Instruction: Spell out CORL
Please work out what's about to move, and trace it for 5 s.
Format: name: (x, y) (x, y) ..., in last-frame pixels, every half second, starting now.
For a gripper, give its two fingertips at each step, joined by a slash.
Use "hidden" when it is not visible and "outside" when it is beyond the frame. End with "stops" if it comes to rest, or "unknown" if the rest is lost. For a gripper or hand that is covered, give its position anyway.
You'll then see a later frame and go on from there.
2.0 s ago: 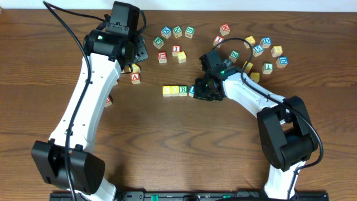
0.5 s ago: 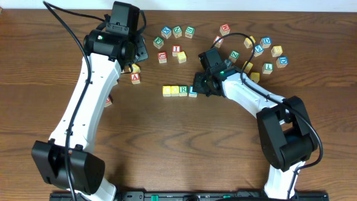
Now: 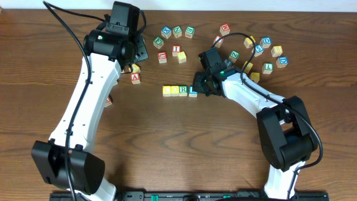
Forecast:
robot's left gripper: (128, 54)/(136, 52) (128, 54)/(136, 52) (128, 54)/(136, 52) (128, 54)/(136, 52) (128, 54)/(136, 52) (128, 54)/(136, 52) (128, 54)/(136, 52) (128, 54)/(136, 52) (130, 65)/(135, 64) (140, 77)/(143, 77) (152, 85)/(154, 85)
robot's right gripper: (199, 87)/(199, 87) (201, 91)/(201, 91) (197, 92)/(197, 92) (197, 92)/(197, 92) (199, 100)/(199, 100) (194, 103)/(194, 103) (189, 99)/(189, 99) (189, 98)/(189, 98) (203, 80)/(203, 80) (199, 88)/(199, 88) (198, 88)/(198, 88)

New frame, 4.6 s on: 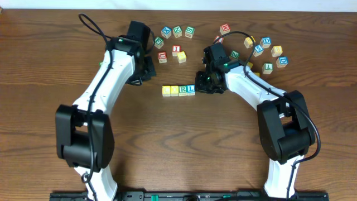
yellow C block: (166, 91) (166, 91) (166, 91) (166, 91) (166, 91) (166, 90) (168, 90) (171, 90) (173, 91) stops
yellow O block: (175, 91) (175, 91) (175, 91) (175, 91) (175, 91) (174, 90) (176, 90) (180, 90) (181, 91) stops
green R block: (183, 91) (183, 91) (183, 91) (183, 91) (183, 90) (182, 90) (184, 90) (188, 90) stops
blue L block: (191, 90) (191, 90) (191, 90) (191, 90) (191, 90) (190, 90) (192, 90) (196, 89) (197, 90) stops
robot's left gripper: (143, 78)/(146, 77) (153, 84)/(154, 84) (156, 86)/(157, 86) (158, 88)/(158, 88) (160, 87)/(161, 87) (160, 87)/(161, 87) (163, 86)/(164, 86) (166, 87)/(166, 87) stops

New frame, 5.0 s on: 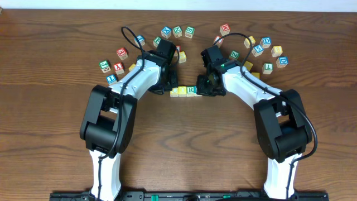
robot's left gripper: (168, 88)/(169, 87) (163, 86)/(164, 86) (149, 76)/(150, 76) (105, 44)/(135, 39) stops
robot's right gripper: (204, 92)/(204, 92) (208, 91)/(208, 91) (220, 80)/(221, 81) (236, 69)/(262, 72) (256, 93)/(291, 95) (259, 98)/(295, 100) (262, 82)/(298, 77) (258, 111)/(290, 108) (253, 116)/(283, 112) stops

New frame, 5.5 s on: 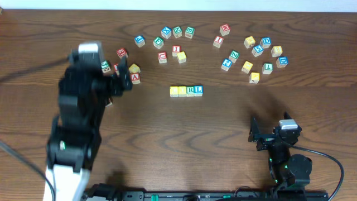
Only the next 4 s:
robot's left gripper: (89, 59)/(124, 59) (83, 105)/(114, 103) (87, 116)/(116, 113) stops

